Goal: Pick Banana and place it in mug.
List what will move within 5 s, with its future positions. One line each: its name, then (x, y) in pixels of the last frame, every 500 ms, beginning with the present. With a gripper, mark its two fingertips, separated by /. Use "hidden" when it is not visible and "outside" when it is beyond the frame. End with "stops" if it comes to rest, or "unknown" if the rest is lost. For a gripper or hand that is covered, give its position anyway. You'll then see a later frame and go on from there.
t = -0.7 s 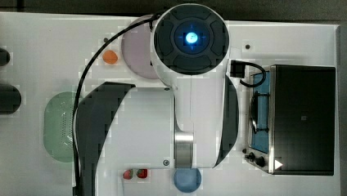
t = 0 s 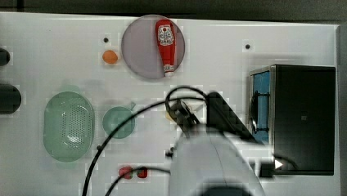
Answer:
yellow peeled banana: (179, 114) hidden hidden (180, 114) (181, 116) hidden hidden hidden (90, 126) (95, 121) (113, 123)
gripper: (209, 144)/(185, 112) (191, 133)/(173, 113) (189, 133)/(174, 115) (191, 126)/(178, 110) (185, 124)/(178, 116) (186, 117)/(180, 110) (189, 114)/(181, 104) (148, 125)/(139, 115) (91, 134)/(83, 125) (97, 131)/(90, 122) (115, 134)/(108, 122)

